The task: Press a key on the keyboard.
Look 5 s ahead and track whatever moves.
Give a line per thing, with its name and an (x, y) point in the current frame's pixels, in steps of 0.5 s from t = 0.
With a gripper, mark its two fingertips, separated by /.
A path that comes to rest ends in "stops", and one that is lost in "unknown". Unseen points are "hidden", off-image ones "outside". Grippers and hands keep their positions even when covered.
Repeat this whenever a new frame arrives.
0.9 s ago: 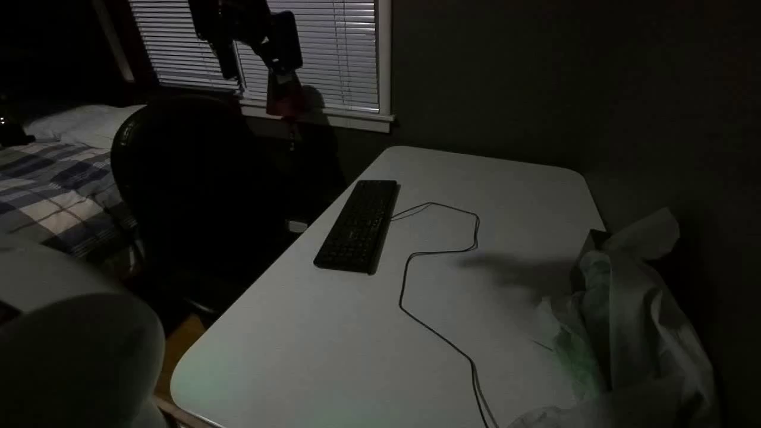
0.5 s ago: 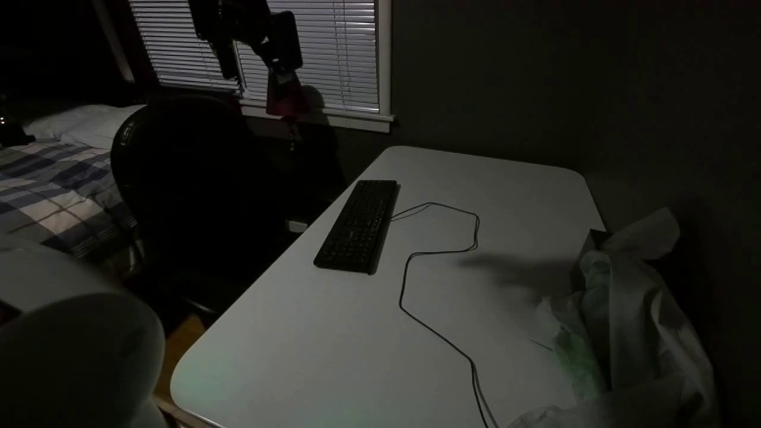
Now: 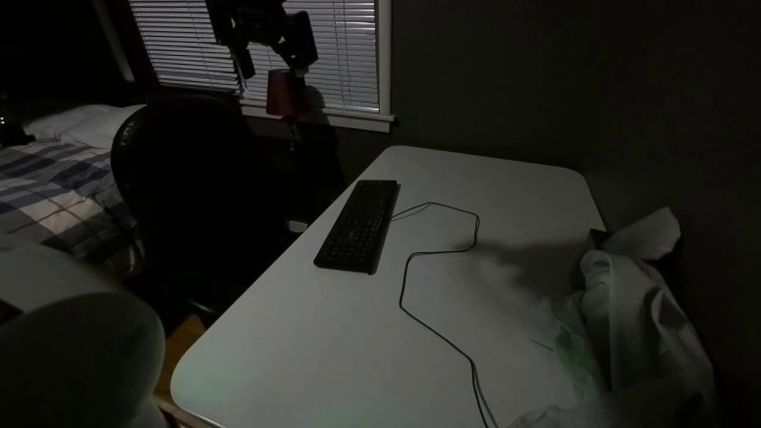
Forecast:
gripper: (301, 93)/(254, 80) (328, 122)/(301, 118) (343, 146)/(340, 146) (350, 171)/(349, 171) (351, 172)/(350, 172) (356, 188)/(356, 188) (366, 204)/(365, 204) (366, 212)/(366, 212) (368, 218)/(368, 218) stops

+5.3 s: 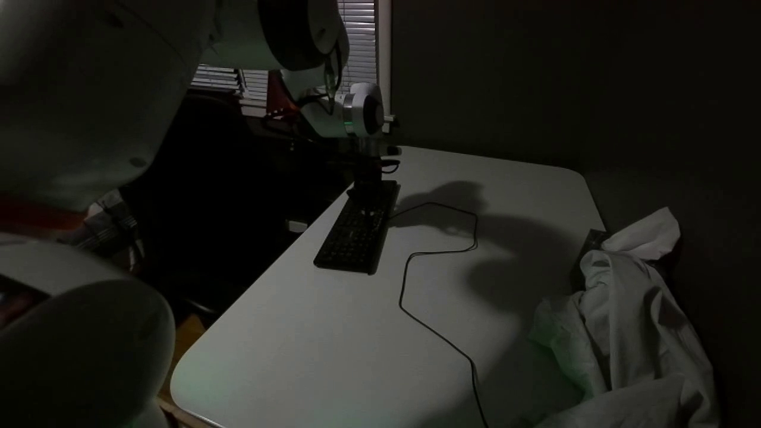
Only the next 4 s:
gripper: (371, 224)/(370, 224) (371, 224)/(370, 224) (371, 224)/(370, 224) (371, 224)/(370, 224) (371, 224)/(370, 224) (371, 224)/(370, 224) (364, 192)/(358, 192) (347, 172)/(320, 170) (347, 165)/(311, 164)

